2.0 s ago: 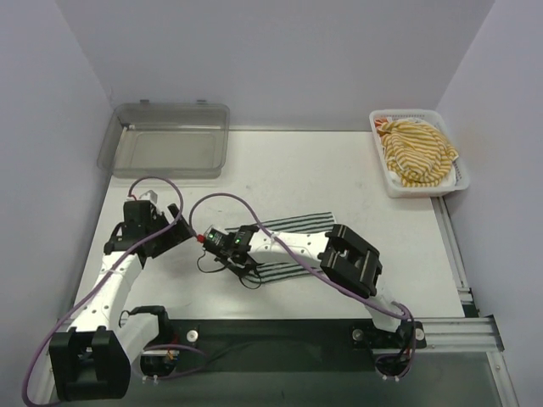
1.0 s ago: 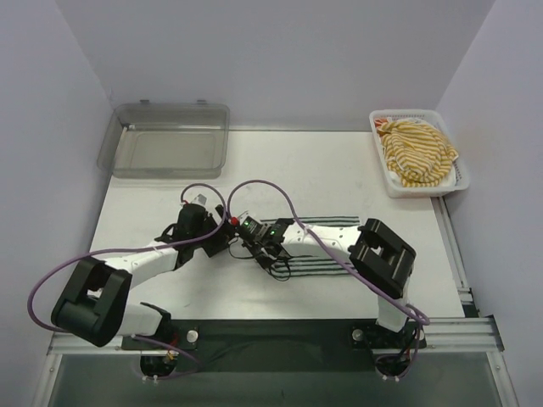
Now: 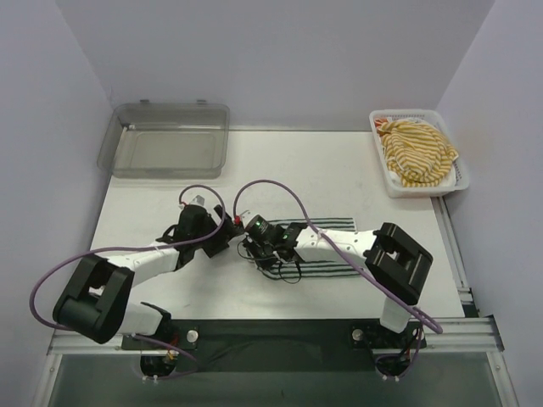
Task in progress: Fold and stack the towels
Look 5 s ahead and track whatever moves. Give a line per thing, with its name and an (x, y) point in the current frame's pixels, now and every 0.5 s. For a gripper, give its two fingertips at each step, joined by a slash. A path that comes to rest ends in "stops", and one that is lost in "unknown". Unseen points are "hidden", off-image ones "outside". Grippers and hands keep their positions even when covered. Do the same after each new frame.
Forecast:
green and white striped towel: (308, 248) (304, 248) (301, 248) (293, 250) (286, 251) (275, 248) (263, 243) (239, 196) (246, 157) (219, 141) (201, 136)
robot's left gripper: (228, 245)/(245, 230) (238, 243)/(256, 228) (244, 243)/(251, 237) (243, 242)/(244, 241) (233, 242)/(235, 241) (226, 235)/(228, 235) (219, 221)/(221, 220) (217, 155)/(219, 155) (220, 116)/(222, 116) (175, 107)/(177, 107) (154, 118)/(156, 118)
robot's right gripper: (257, 262)/(258, 261) (256, 259)/(257, 259) (254, 259)/(255, 258) (247, 266)/(262, 249) (286, 237)/(305, 228) (310, 248)/(329, 246) (316, 241)/(337, 239) (323, 238)/(345, 236) (323, 243)/(344, 240) (322, 242)/(343, 239) (317, 240)/(338, 236)

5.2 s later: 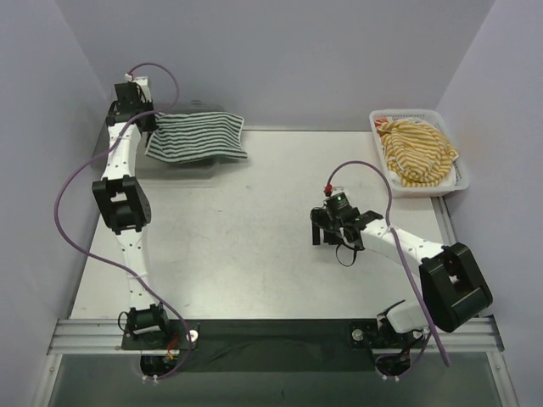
green and white striped towel: (196, 137) (175, 146) (168, 147) stops
yellow and white striped towel: (417, 153) (417, 153) (417, 153) (417, 153) (417, 153) (417, 153) (417, 153) (417, 153) (413, 148) (399, 136) (385, 123)
robot's left gripper: (151, 125)/(153, 125) (134, 137)/(136, 137) (126, 131)/(128, 131) (110, 125)/(136, 123) (157, 98)/(180, 96) (196, 147)/(203, 147) (198, 161)/(206, 161) (187, 155)/(208, 157) (174, 174)/(204, 172) (193, 232)/(220, 234) (191, 229)/(218, 231)
robot's right gripper: (316, 240)/(336, 237) (314, 242)/(334, 238) (313, 242)/(333, 238) (313, 242)/(333, 238) (315, 241)/(335, 237) (317, 241)/(337, 238) (317, 240)/(337, 237) (325, 216)/(348, 212) (395, 141)/(421, 148) (400, 155)/(402, 155) (397, 107)/(397, 107)

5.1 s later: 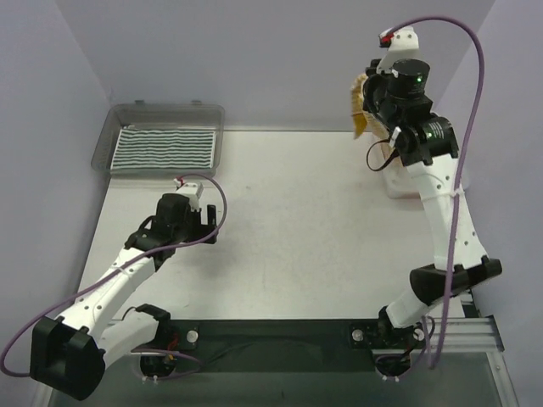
yellow and white striped towel: (381, 120) (330, 181) (278, 242) (277, 242) (277, 242) (277, 243) (276, 243) (275, 242) (275, 242) (275, 242) (271, 235)
robot's left gripper: (190, 227)/(218, 230) (187, 225)/(216, 227) (204, 237)/(231, 236) (200, 238)/(226, 234) (205, 239)/(220, 235) (213, 235)/(213, 235) (203, 238)/(203, 238) (203, 245)/(203, 245) (204, 246)/(205, 246) (205, 246)/(205, 246) (198, 245)/(198, 245)
robot's right gripper: (370, 79)/(370, 79) (304, 188)/(304, 187) (325, 242)/(344, 241) (269, 198)/(284, 190) (257, 211)/(272, 201) (270, 206)/(272, 204) (301, 191)/(301, 191) (337, 212)/(337, 212) (321, 210)/(331, 213) (316, 205)/(327, 208) (320, 204)/(320, 204)

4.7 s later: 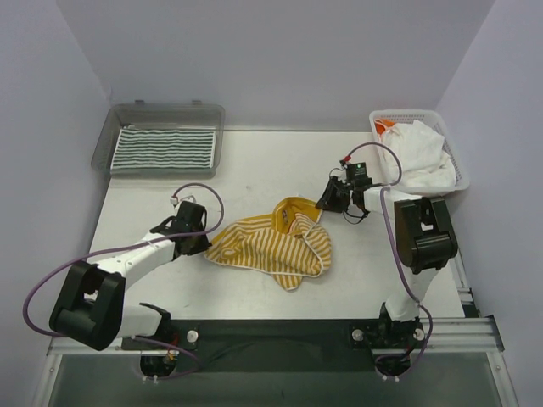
yellow and white striped towel: (275, 242) (268, 228) (260, 207) (264, 211) (275, 226) (274, 230) (283, 225) (289, 223) (289, 224) (291, 223) (294, 223)
robot's left gripper: (205, 247)/(205, 247) (171, 217)/(172, 217) (115, 176)/(115, 176) (157, 251)/(158, 251) (140, 241)/(167, 224) (200, 225)/(222, 219) (228, 256)/(246, 247) (273, 249)/(296, 242) (202, 262)/(220, 254) (210, 264)/(211, 264) (226, 240)/(250, 238)
robot's right gripper: (317, 207)/(320, 207) (333, 164)/(334, 164) (376, 115)/(376, 116) (382, 208)/(382, 208) (380, 196)/(390, 202) (348, 216)/(358, 220) (344, 201)/(353, 206) (334, 171)/(345, 173) (293, 249)/(300, 245) (284, 272)/(291, 267) (292, 262)/(299, 258)

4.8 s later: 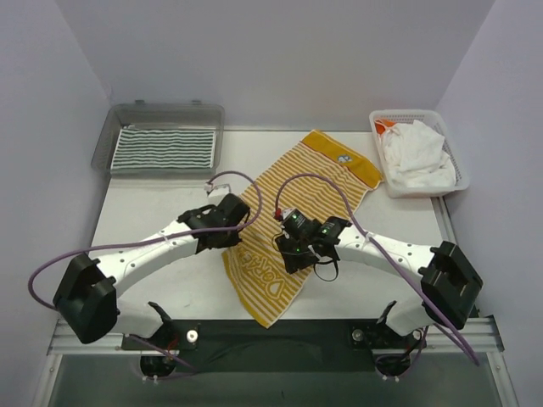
yellow and white striped towel: (294, 223) (295, 223) (296, 222) (296, 222) (290, 225) (282, 229) (280, 231) (279, 233) stops
robot's left gripper: (228, 240)/(232, 239) (203, 253)/(226, 247) (219, 248)/(237, 239) (231, 242)/(234, 240) (204, 237)/(206, 236) (150, 255)/(167, 244) (202, 230)/(223, 226) (219, 240)/(236, 238) (220, 284)/(235, 279) (240, 207)/(260, 206) (249, 200)/(258, 201)
robot's right gripper: (287, 269)/(294, 264) (292, 260)/(300, 256) (292, 262)/(300, 258) (292, 263)/(300, 258) (292, 263)/(300, 259) (295, 259)/(304, 255) (314, 220)/(324, 219) (311, 225)/(320, 224) (309, 229)/(318, 228) (326, 200)/(336, 201) (328, 207)/(334, 208)

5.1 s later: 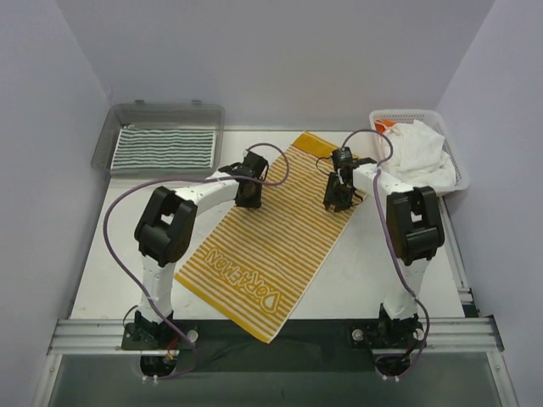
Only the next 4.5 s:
yellow and white striped towel: (277, 237) (273, 250) (274, 262) (274, 265) (274, 265) (274, 265) (273, 265) (273, 274) (271, 278) (271, 278)
robot's left gripper: (247, 206)/(255, 206) (243, 247)/(249, 245) (239, 265)/(257, 260) (235, 178)/(255, 179) (232, 166)/(248, 167) (233, 168)/(249, 168) (238, 170)/(245, 170) (234, 187)/(241, 187) (232, 195)/(239, 195) (232, 195)/(239, 195)
robot's right gripper: (327, 209)/(333, 209) (313, 208)/(318, 208) (318, 225)/(325, 224) (327, 172)/(343, 171) (328, 173)/(341, 173) (328, 169)/(341, 171) (332, 177)/(336, 179) (328, 210)/(331, 211) (333, 239)/(339, 240) (325, 204)/(337, 205)

